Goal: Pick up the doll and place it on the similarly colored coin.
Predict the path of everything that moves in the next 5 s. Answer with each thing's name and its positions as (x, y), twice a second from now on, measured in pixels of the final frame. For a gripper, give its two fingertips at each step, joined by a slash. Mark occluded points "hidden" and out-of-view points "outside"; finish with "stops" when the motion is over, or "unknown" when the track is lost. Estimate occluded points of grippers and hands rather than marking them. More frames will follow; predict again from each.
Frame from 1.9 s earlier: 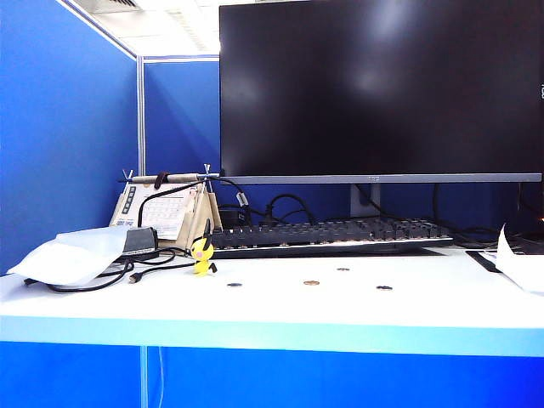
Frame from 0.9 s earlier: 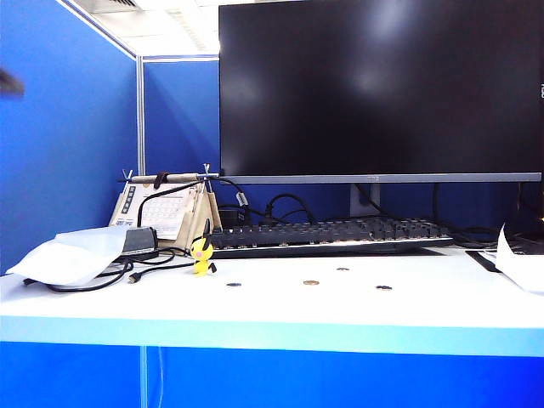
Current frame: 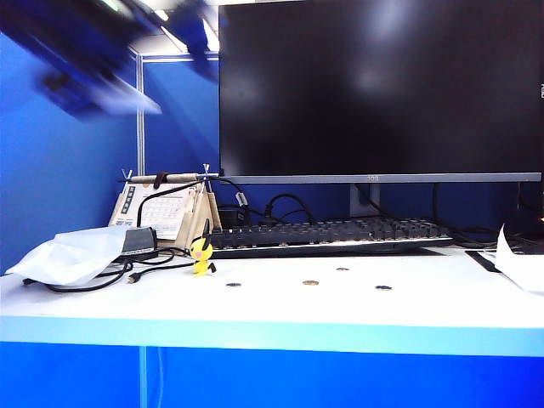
yellow Pichu doll: (202, 252) (202, 252) (202, 252) (202, 252) (202, 252) (202, 253) (200, 253) (205, 252) (235, 230) (279, 216) (306, 229)
robot's left gripper: (150, 100)/(214, 76) (193, 172)/(257, 163) (180, 214)/(242, 213) (171, 219)/(230, 218) (188, 225)/(230, 225) (184, 238)/(222, 238) (186, 238)/(208, 238) (203, 236)/(209, 236) (225, 230)/(229, 230) (276, 193)/(280, 192) (307, 208)/(311, 208)

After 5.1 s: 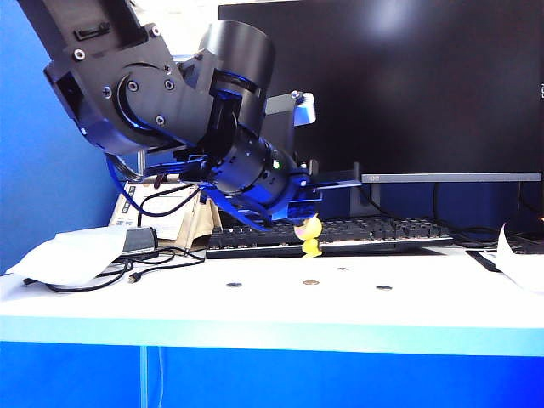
yellow Pichu doll: (309, 231) (307, 243) (311, 246) (310, 256) (301, 253) (306, 246) (309, 251) (310, 256) (309, 261) (316, 268) (319, 270)
robot's left gripper: (307, 209)/(310, 209) (305, 224)/(308, 224) (310, 227)/(314, 227) (310, 232)/(313, 233) (297, 233)/(300, 233) (309, 223)/(313, 223) (309, 231)/(313, 232) (309, 238)/(312, 238) (291, 248)/(327, 250) (292, 248)/(326, 250) (270, 110)/(317, 107)

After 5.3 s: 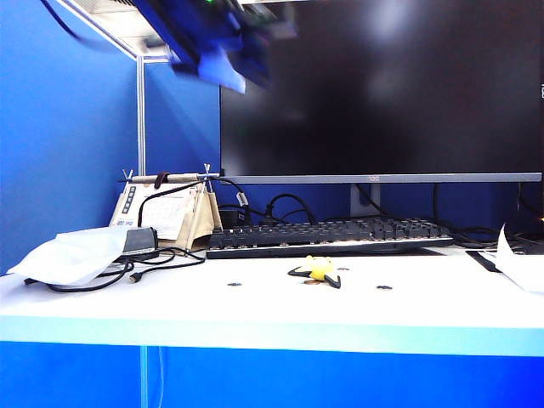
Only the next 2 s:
robot's left gripper: (244, 85)/(266, 84) (125, 18)/(126, 18) outside outside outside

